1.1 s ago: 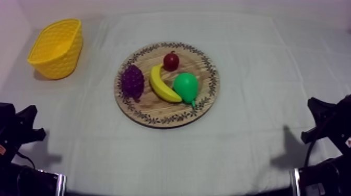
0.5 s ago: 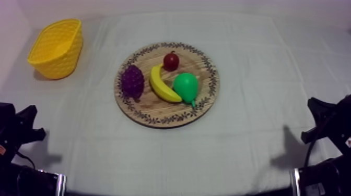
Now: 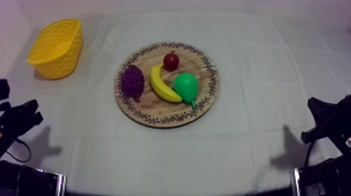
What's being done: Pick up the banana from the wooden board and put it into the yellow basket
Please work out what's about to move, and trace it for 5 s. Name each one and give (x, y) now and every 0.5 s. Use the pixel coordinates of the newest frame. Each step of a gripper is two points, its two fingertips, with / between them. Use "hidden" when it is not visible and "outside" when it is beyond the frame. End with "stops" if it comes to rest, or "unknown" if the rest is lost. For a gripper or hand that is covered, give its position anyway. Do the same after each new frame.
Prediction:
yellow banana: (161, 86) (161, 86) (161, 86) (161, 86) (161, 86) (161, 86) (161, 86) (161, 86) (161, 87) (160, 87) (154, 75)
red cherry: (171, 62) (171, 62) (171, 62) (171, 62) (171, 62) (171, 62) (171, 62) (171, 62) (174, 62) (183, 61) (178, 62)
robot's left gripper: (36, 104)/(36, 103) (41, 81)/(41, 81) (49, 58)/(49, 58) (92, 56)/(92, 56) (149, 56)/(149, 56) (153, 48)/(158, 47) (142, 60)/(162, 59) (148, 77)/(169, 76) (148, 85)/(169, 85) (150, 88)/(162, 87) (151, 75)/(163, 74)

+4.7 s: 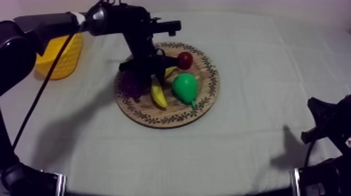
yellow banana: (160, 86) (150, 67) (125, 50) (78, 38) (50, 37) (51, 43) (55, 49) stops
red cherry: (185, 60) (174, 64) (167, 66) (169, 64) (178, 59) (175, 62) (172, 64) (172, 64) (174, 62) (175, 60) (172, 62)
robot's left gripper: (151, 85)/(163, 84) (147, 65)/(161, 64) (116, 56)/(129, 53) (67, 44)/(78, 40) (42, 42)/(51, 37) (46, 48)/(57, 42) (41, 52)/(50, 48) (36, 52)/(37, 51) (41, 76)/(41, 76) (43, 111)/(43, 111) (38, 109)/(38, 109)

